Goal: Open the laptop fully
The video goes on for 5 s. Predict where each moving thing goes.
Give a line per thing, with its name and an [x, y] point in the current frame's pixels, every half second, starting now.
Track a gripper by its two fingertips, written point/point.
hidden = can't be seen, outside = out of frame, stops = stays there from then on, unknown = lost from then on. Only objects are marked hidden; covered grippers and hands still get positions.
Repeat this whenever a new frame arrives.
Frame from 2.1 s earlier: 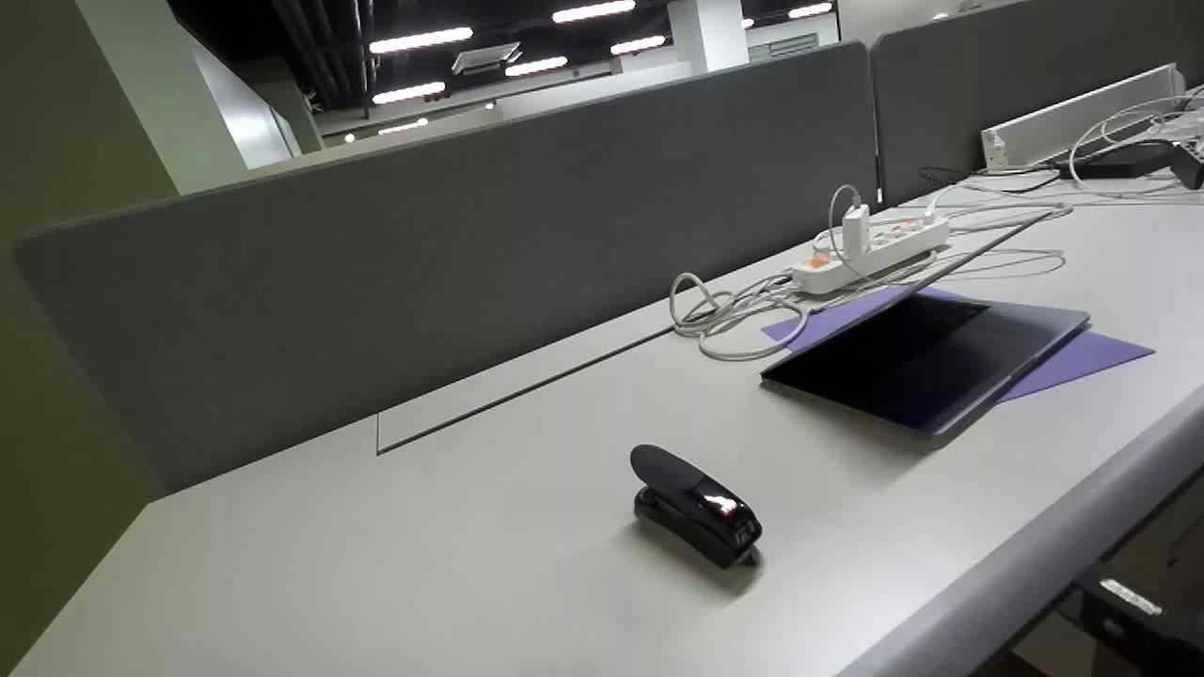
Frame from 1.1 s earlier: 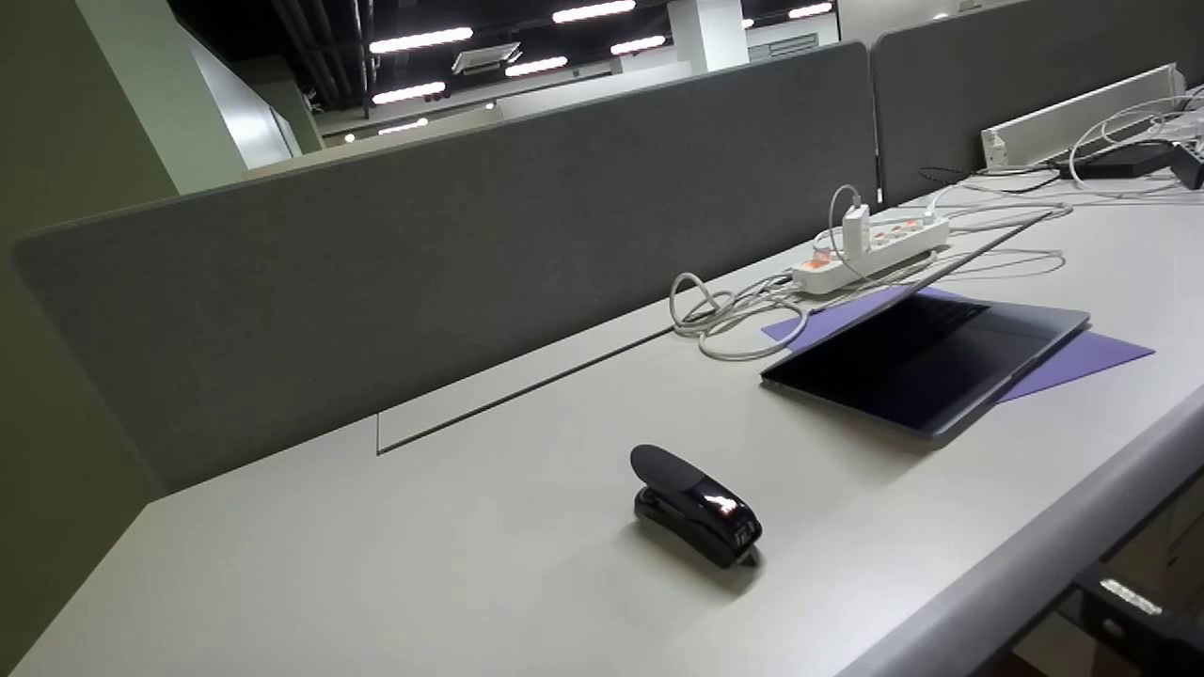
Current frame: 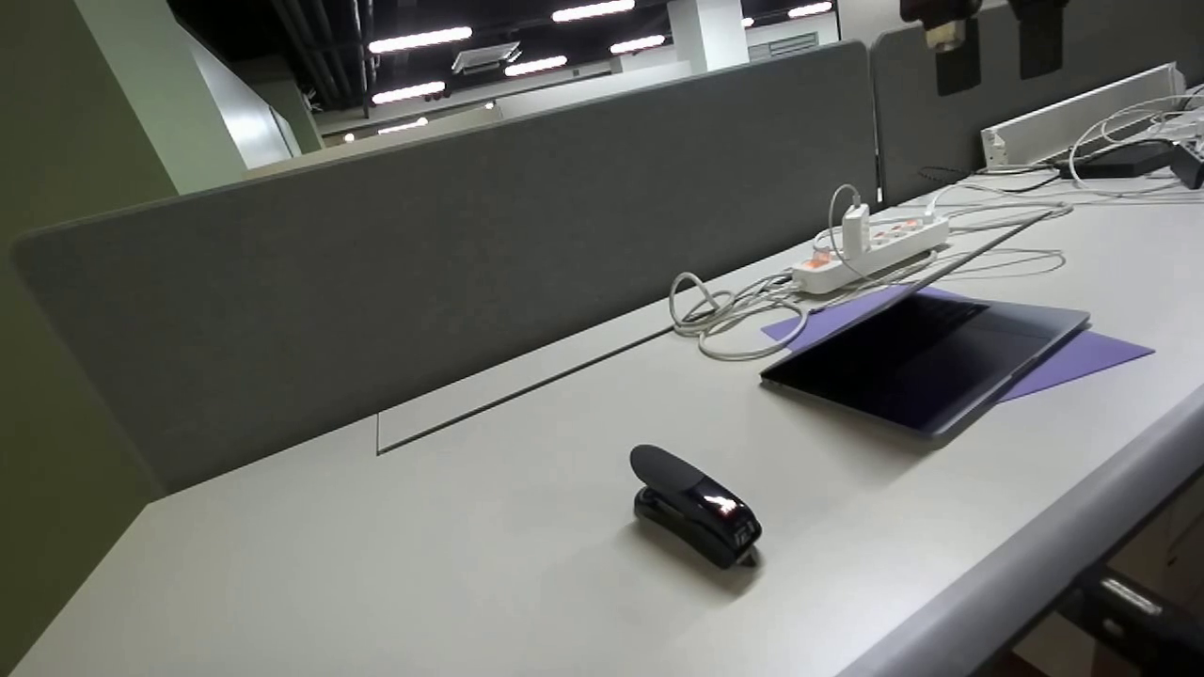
black robot gripper: [959, 90]/[1040, 73] [953, 98]/[1032, 82] [948, 149]/[1044, 122] [991, 226]/[1078, 199] [1014, 279]/[1062, 261] [997, 282]/[1013, 278] [987, 272]/[998, 270] [971, 244]/[982, 242] [951, 210]/[961, 208] [936, 200]/[945, 198] [902, 211]/[913, 209]

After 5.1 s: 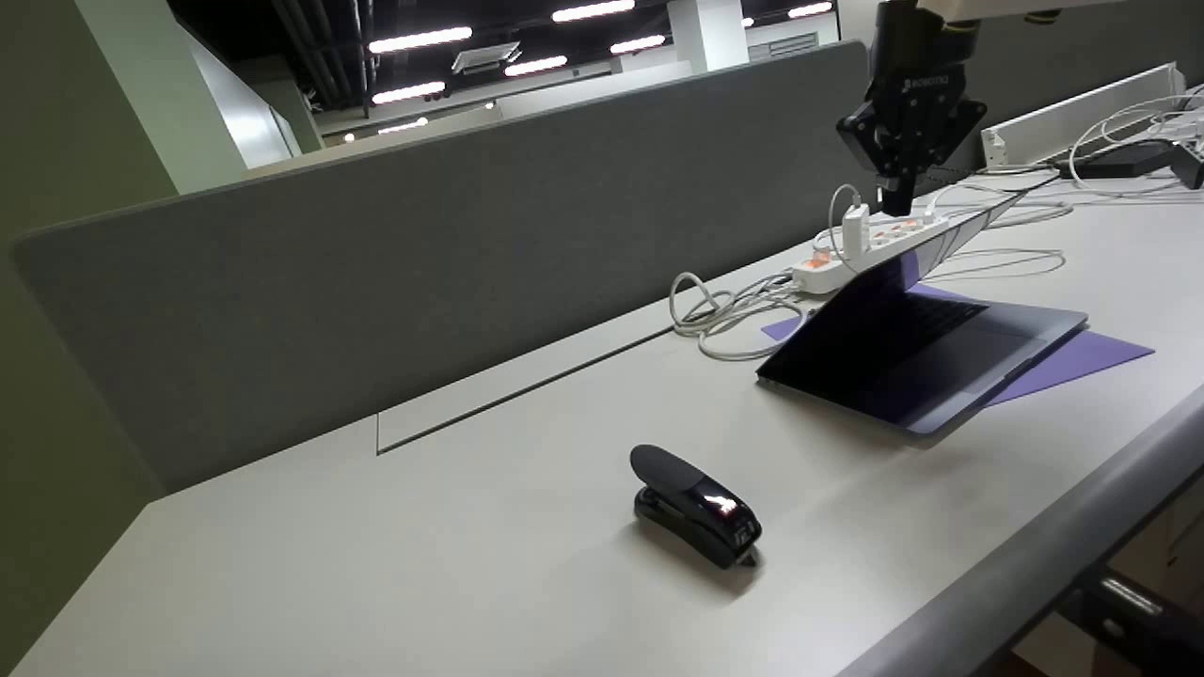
gray laptop: [916, 331] [916, 331] [916, 331] [914, 330] [901, 323] [881, 314] [876, 308] stops
black robot gripper: [892, 214]/[903, 213] [901, 234]/[912, 232] [922, 269]/[935, 267] [926, 279]/[937, 277] [907, 264]/[916, 260] [888, 228]/[895, 224] [871, 212]/[879, 209] [864, 201]/[872, 197] [859, 196]/[866, 192] [863, 197]/[870, 194] [882, 193]/[889, 189]

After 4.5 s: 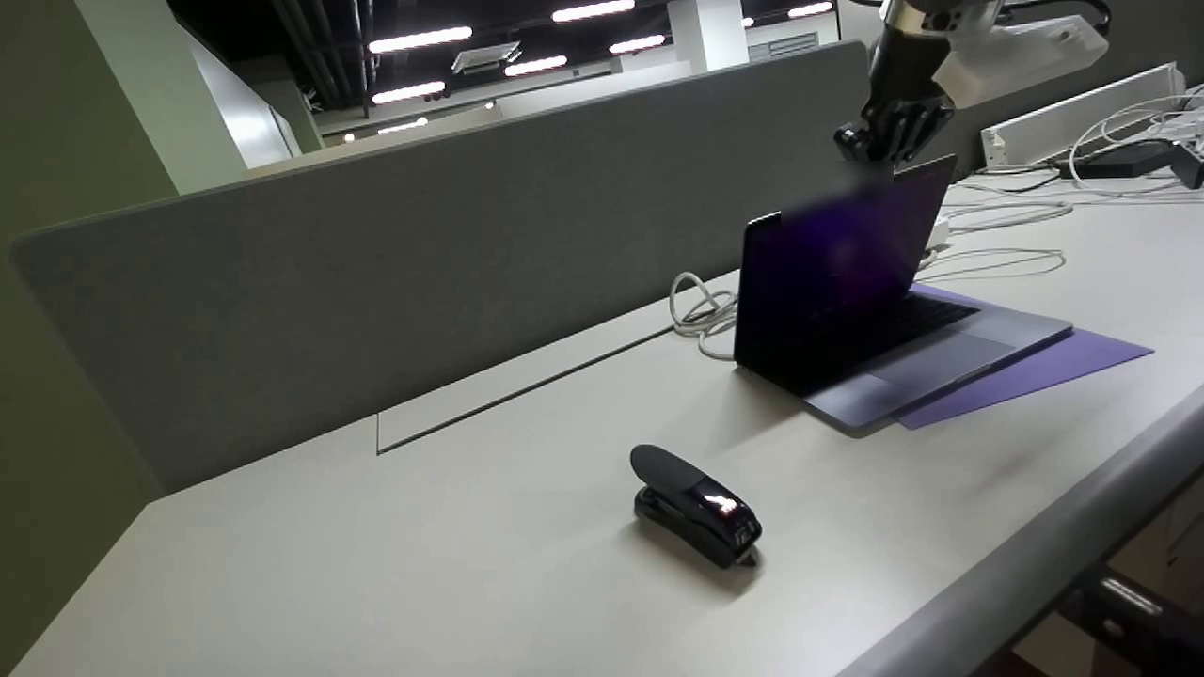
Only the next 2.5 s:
black robot gripper: [864, 197]/[871, 194] [883, 192]/[890, 188] [870, 175]/[877, 171] [858, 154]/[867, 151] [860, 132]/[867, 130] [886, 123]/[895, 121]

